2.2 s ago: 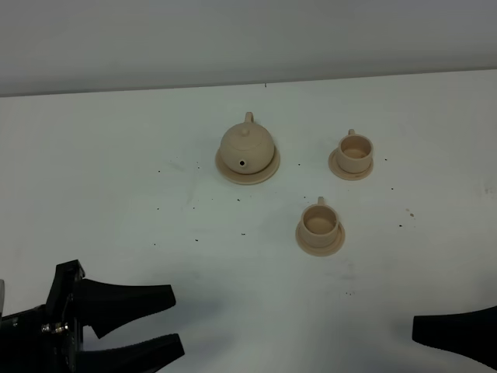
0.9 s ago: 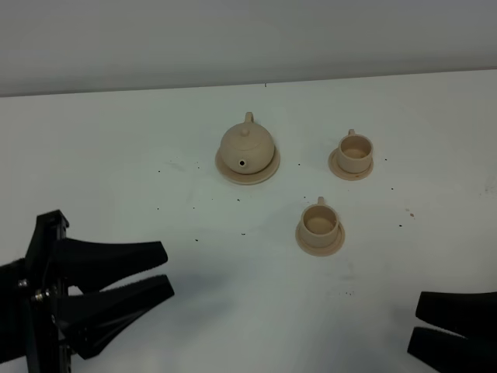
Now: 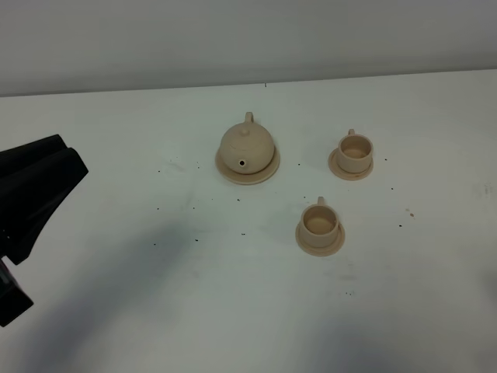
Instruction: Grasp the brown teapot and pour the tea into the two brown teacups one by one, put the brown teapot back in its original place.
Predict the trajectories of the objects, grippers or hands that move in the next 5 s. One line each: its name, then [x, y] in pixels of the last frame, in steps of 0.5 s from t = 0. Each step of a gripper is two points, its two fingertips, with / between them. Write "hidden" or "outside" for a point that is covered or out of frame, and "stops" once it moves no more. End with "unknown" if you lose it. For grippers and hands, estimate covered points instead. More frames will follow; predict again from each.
left gripper: [63, 145]/[81, 161] [62, 145]/[79, 161] [88, 143]/[104, 153] [120, 103]/[141, 110] [152, 63]/[177, 66] [184, 23]/[214, 23] [222, 78]/[262, 80] [241, 108]/[278, 111] [241, 115]/[276, 120] [239, 120]/[273, 125] [241, 127]/[273, 131]

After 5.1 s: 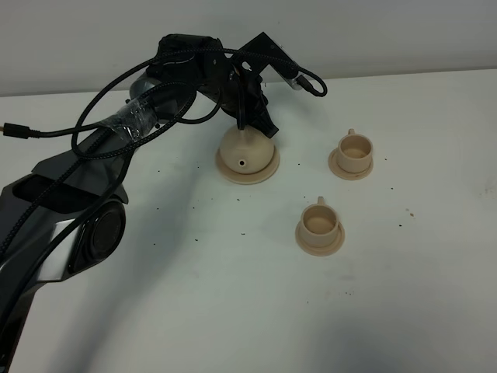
left gripper: [241, 128]/[273, 133] [240, 128]/[272, 132] [239, 124]/[271, 127] [240, 120]/[272, 121] [241, 122]/[272, 122] [240, 125]/[270, 126] [239, 128]/[267, 131] [236, 126]/[263, 129] [234, 123]/[261, 126] [231, 123]/[257, 127] [224, 126]/[249, 131]

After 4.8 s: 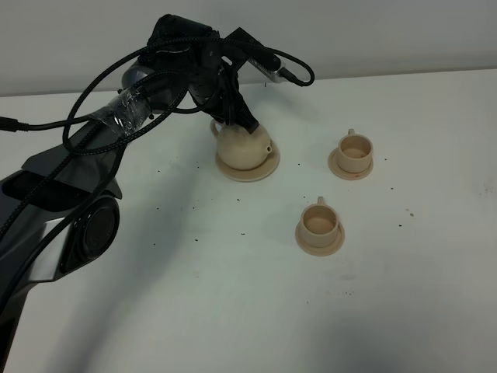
left gripper: [229, 124]/[254, 128] [223, 125]/[248, 130] [228, 115]/[256, 120] [227, 110]/[249, 117] [226, 104]/[223, 119] [213, 100]/[193, 121] [187, 98]/[162, 119] [199, 121]/[177, 138] [205, 131]/[185, 146] [211, 130]/[192, 147] [212, 135]/[193, 151]

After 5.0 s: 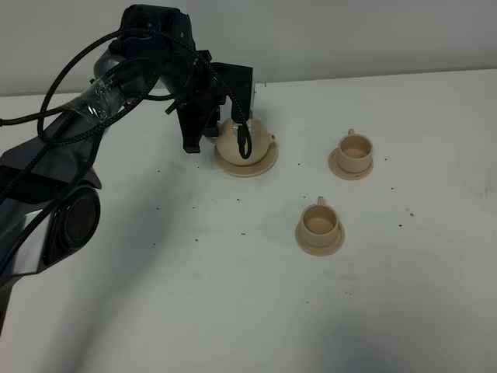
left gripper: [212, 135]/[193, 151] [212, 138]/[193, 153] [212, 139]/[193, 153] [213, 139]/[193, 154] [212, 140]/[193, 155] [211, 142]/[193, 156] [213, 136]/[199, 152] [216, 132]/[204, 148] [219, 133]/[208, 149] [218, 133]/[203, 149] [219, 123]/[202, 140]

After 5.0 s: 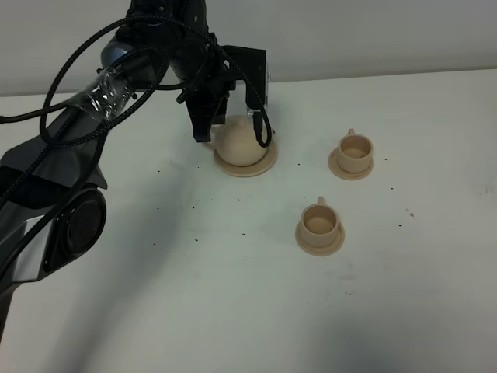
left gripper: [219, 123]/[203, 140] [214, 125]/[199, 142] [212, 125]/[198, 142] [216, 126]/[202, 143] [219, 126]/[205, 144] [214, 129]/[200, 146] [211, 137]/[197, 153] [210, 139]/[197, 155] [209, 141]/[198, 157] [209, 146]/[199, 161] [208, 147]/[200, 161]

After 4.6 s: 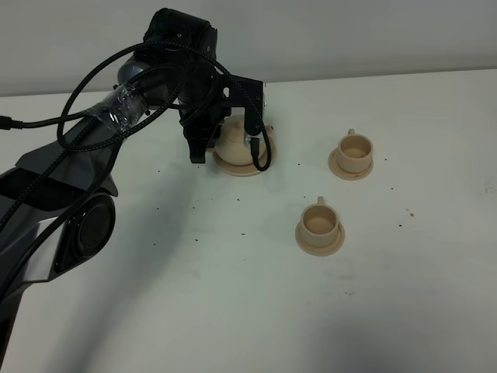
brown teapot: [240, 141] [240, 141] [240, 141] [242, 140] [244, 139] [244, 127] [248, 115] [271, 115] [304, 121] [311, 127] [313, 124]
left gripper: [209, 147]/[199, 162] [208, 148]/[200, 161] [208, 148]/[201, 160] [209, 147]/[203, 159] [212, 146]/[206, 158] [210, 135]/[203, 147] [213, 124]/[205, 138] [236, 127]/[228, 141] [268, 135]/[260, 150] [277, 142]/[269, 157] [279, 141]/[271, 155]

